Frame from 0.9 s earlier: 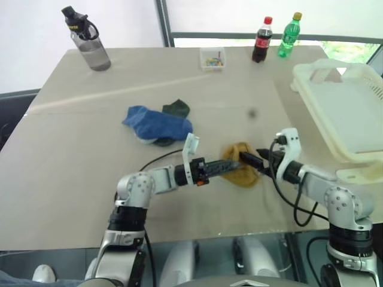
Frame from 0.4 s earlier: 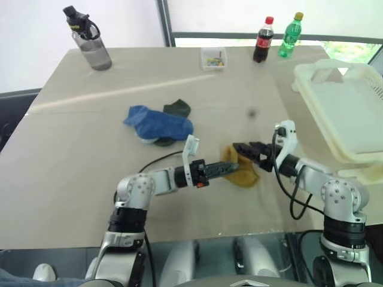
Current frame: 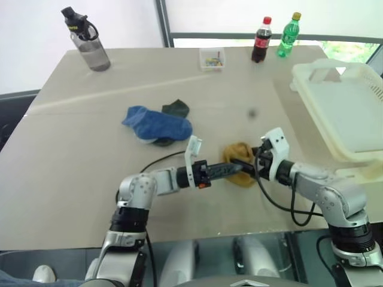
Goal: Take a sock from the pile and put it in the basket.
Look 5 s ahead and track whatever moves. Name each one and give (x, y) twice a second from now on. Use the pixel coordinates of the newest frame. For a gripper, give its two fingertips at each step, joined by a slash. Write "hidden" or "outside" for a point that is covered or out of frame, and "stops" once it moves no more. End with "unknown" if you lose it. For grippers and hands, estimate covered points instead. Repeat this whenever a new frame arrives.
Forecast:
mustard yellow sock: (240, 164) (240, 163) (240, 164) (239, 163) (239, 161) (240, 161) (240, 162) (241, 163) (240, 169) (245, 172) (238, 170)
left gripper: (243, 167)/(241, 169) (242, 165)/(240, 167) (243, 164)/(241, 166) (245, 164)/(242, 166) (244, 166)/(242, 168) (245, 168)/(242, 170) (227, 164)/(219, 155) (205, 160)/(194, 138) (208, 157)/(197, 136) (211, 157)/(199, 136) (212, 158)/(200, 137)
right gripper: (230, 160)/(241, 149) (226, 157)/(239, 146) (229, 161)/(237, 151) (231, 157)/(236, 155) (238, 154)/(241, 155) (239, 154)/(241, 155) (239, 155)/(242, 155) (240, 155)/(242, 155) (243, 165)/(245, 166) (250, 176)/(252, 176) (243, 178)/(245, 176)

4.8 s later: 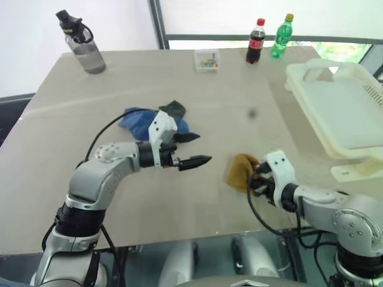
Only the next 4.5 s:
mustard yellow sock: (244, 173) (229, 167) (224, 166) (221, 167) (220, 166) (229, 153) (278, 105) (336, 104) (351, 112) (350, 114)
left gripper: (212, 157)/(200, 136) (211, 159)/(200, 138) (212, 160)/(200, 139) (212, 160)/(200, 139) (211, 160)/(200, 139) (210, 159)/(198, 139) (211, 142)/(199, 121) (217, 127)/(203, 102) (219, 125)/(206, 100) (212, 133)/(199, 107)
right gripper: (248, 182)/(250, 181) (235, 170)/(236, 169) (228, 170)/(230, 168) (226, 174)/(228, 172) (227, 171)/(229, 170) (234, 160)/(236, 159) (280, 115)/(282, 116) (335, 114)/(337, 115) (352, 114)/(354, 116) (360, 103)/(364, 112)

